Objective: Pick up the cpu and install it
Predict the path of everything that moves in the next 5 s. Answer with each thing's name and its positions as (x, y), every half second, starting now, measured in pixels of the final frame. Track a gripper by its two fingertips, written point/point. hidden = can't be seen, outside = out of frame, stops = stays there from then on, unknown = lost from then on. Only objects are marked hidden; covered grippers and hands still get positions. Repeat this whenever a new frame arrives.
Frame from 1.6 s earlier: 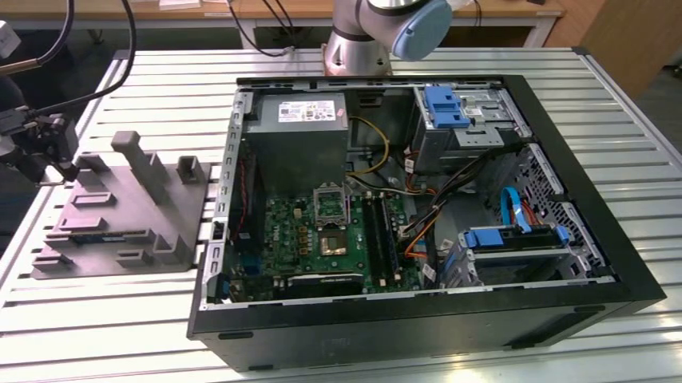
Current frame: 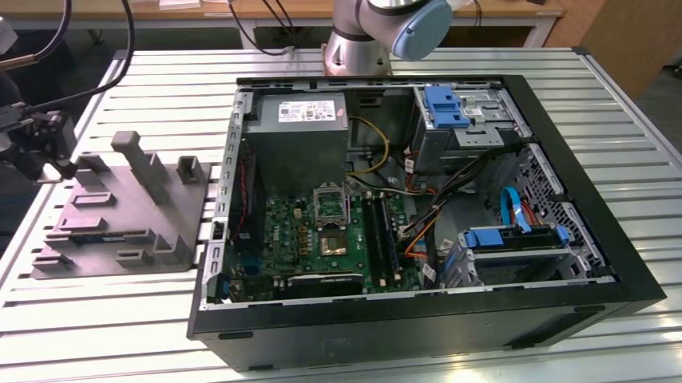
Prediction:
gripper: (75, 181)/(47, 183) (73, 180)/(45, 181) (73, 179)/(44, 180) (72, 178)/(44, 180) (71, 177)/(43, 179) (70, 176)/(41, 178) (69, 175)/(40, 177) stops

